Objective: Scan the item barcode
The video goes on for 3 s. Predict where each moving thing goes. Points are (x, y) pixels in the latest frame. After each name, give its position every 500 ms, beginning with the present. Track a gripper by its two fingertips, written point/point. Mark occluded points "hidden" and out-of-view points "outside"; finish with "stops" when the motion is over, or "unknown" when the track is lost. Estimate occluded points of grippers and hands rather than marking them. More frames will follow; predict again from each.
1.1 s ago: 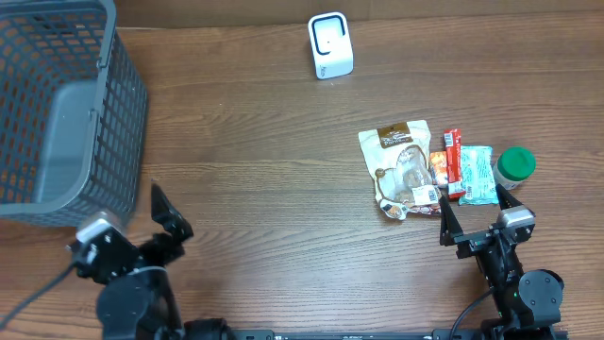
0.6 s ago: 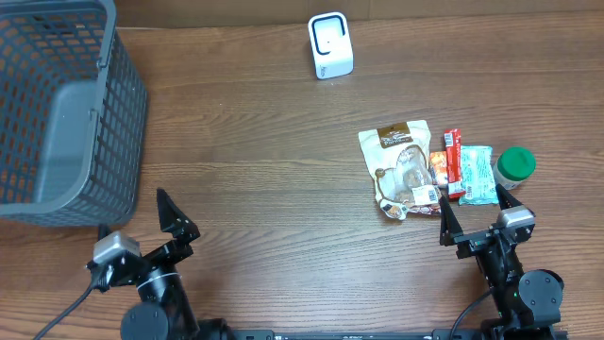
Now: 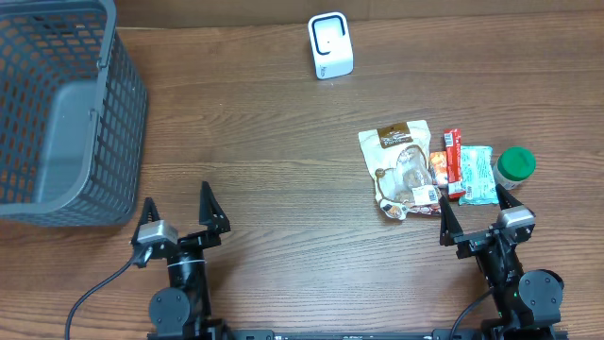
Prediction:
robot's left gripper: (155, 197)/(202, 184) (173, 206)/(219, 195) (178, 203)/(226, 197) stops

